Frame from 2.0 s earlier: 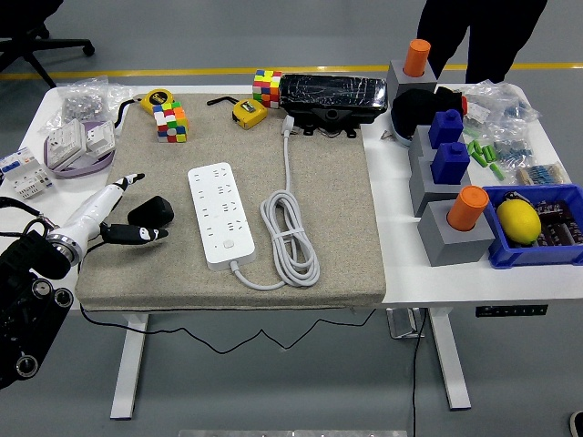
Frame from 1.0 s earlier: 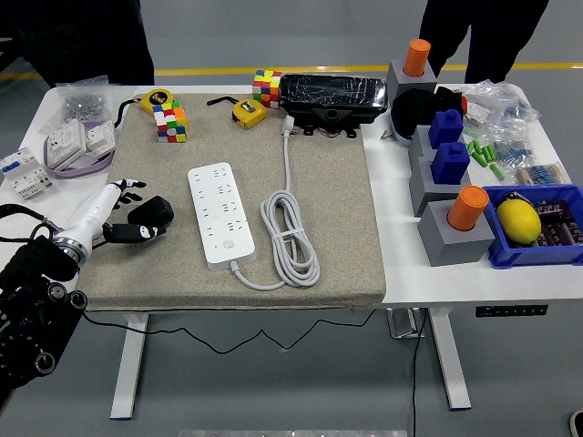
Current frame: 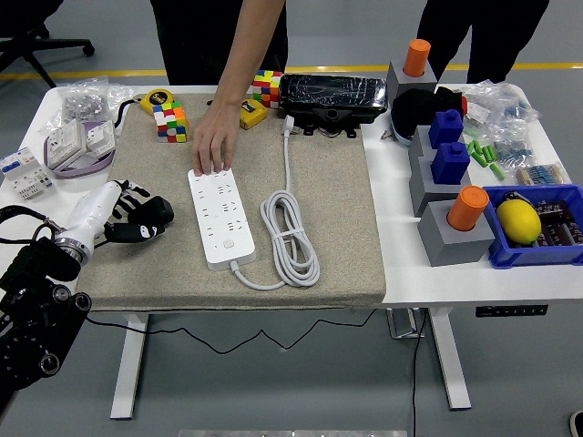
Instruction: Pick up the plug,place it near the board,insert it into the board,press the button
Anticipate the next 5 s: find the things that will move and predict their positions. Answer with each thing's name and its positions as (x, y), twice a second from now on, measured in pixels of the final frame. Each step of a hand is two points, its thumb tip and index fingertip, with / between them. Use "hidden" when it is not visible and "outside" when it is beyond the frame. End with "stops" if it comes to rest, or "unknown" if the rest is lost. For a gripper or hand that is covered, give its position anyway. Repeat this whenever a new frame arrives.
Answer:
black power adapter plug: (150, 213) (150, 214) (151, 216) (151, 216) (151, 214) (151, 212) (151, 205) (160, 195) (191, 195) (199, 204) (194, 205)
white and black robot hand: (164, 229)/(149, 195) (163, 230)/(148, 197) (161, 229)/(149, 201) (161, 229)/(148, 202) (162, 229)/(148, 202) (161, 227)/(148, 199) (162, 221)/(149, 192) (171, 212)/(159, 180) (199, 214)/(193, 179) (206, 221)/(202, 188) (200, 222)/(196, 190)

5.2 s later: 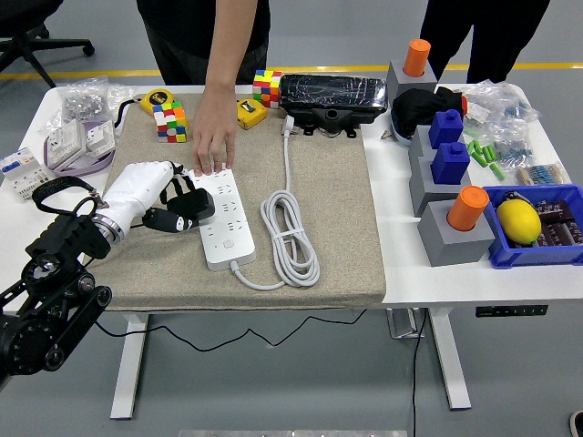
white and black robot hand: (198, 222)/(194, 190) (198, 221)/(195, 190) (197, 223)/(194, 191) (196, 221)/(194, 189) (195, 218)/(195, 186) (193, 218)/(194, 185) (192, 219)/(194, 187) (193, 222)/(195, 190) (190, 223)/(194, 191) (186, 223)/(192, 192) (185, 223)/(191, 192)

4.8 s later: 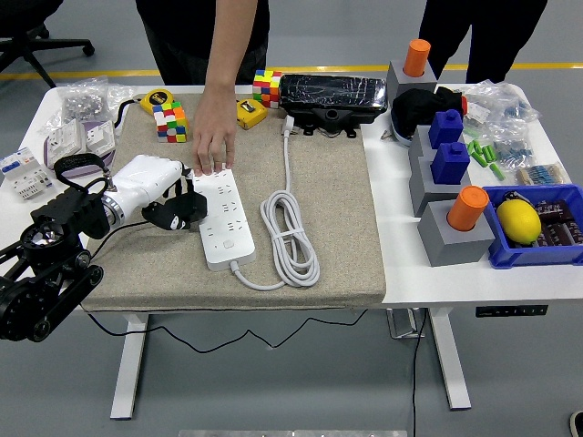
white and black robot hand: (185, 223)/(191, 192) (184, 223)/(190, 192) (184, 225)/(190, 193) (183, 223)/(189, 191) (184, 224)/(190, 192) (184, 224)/(191, 193) (182, 224)/(192, 191) (183, 223)/(194, 190) (183, 225)/(200, 188) (200, 229)/(207, 180) (216, 152)/(201, 121)

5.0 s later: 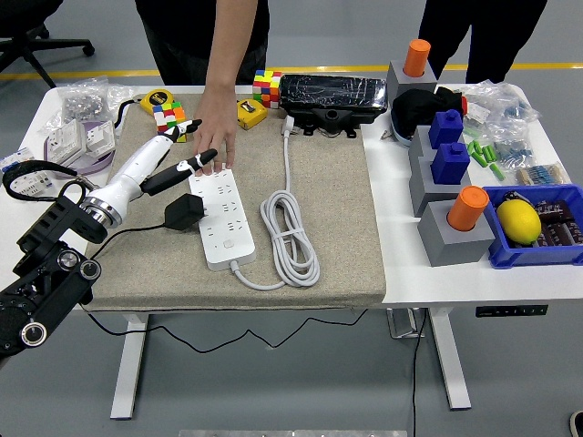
white and black robot hand: (216, 152)/(201, 121) (138, 132)/(97, 106) (170, 176)/(143, 159) (201, 208)/(177, 194) (208, 216)/(184, 201) (208, 216)/(183, 201) (210, 218)/(184, 202) (214, 221)/(186, 202) (222, 222)/(193, 199) (233, 222)/(209, 199) (242, 225)/(219, 199)

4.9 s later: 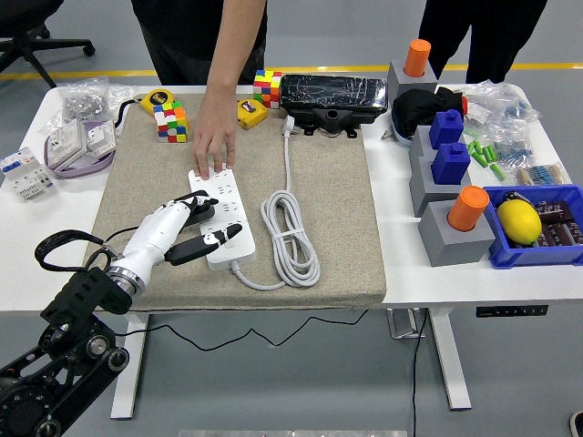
white and black robot hand: (241, 227)/(218, 201) (246, 219)/(223, 192) (238, 210)/(213, 182) (231, 218)/(202, 188) (238, 229)/(211, 197) (240, 228)/(213, 197) (246, 227)/(219, 196) (254, 233)/(229, 200) (255, 235)/(231, 203) (259, 226)/(234, 191) (258, 213)/(234, 170)

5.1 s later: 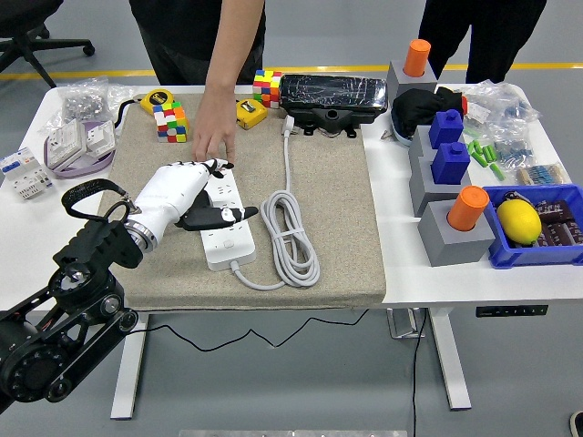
white and black robot hand: (258, 210)/(233, 166) (227, 195)/(232, 162) (227, 221)/(245, 193) (229, 254)/(246, 226) (221, 264)/(236, 237) (220, 271)/(235, 244) (219, 269)/(234, 244) (218, 268)/(233, 244) (218, 268)/(235, 245) (222, 261)/(239, 236) (227, 247)/(243, 221)

